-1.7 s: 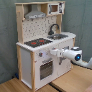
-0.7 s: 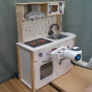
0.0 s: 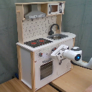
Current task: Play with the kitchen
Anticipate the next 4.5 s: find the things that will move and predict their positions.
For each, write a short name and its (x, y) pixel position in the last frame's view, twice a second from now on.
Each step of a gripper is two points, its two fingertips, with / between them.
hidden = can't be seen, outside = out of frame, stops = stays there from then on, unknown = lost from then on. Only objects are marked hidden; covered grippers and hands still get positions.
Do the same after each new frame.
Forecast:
gripper: (53, 49)/(53, 49) (53, 49)/(53, 49) (53, 49)/(53, 49) (51, 52)/(55, 47) (51, 51)/(55, 47) (50, 50)/(55, 47) (50, 50)/(55, 48) (51, 51)/(56, 50) (52, 51)/(57, 50) (53, 51)/(59, 50)

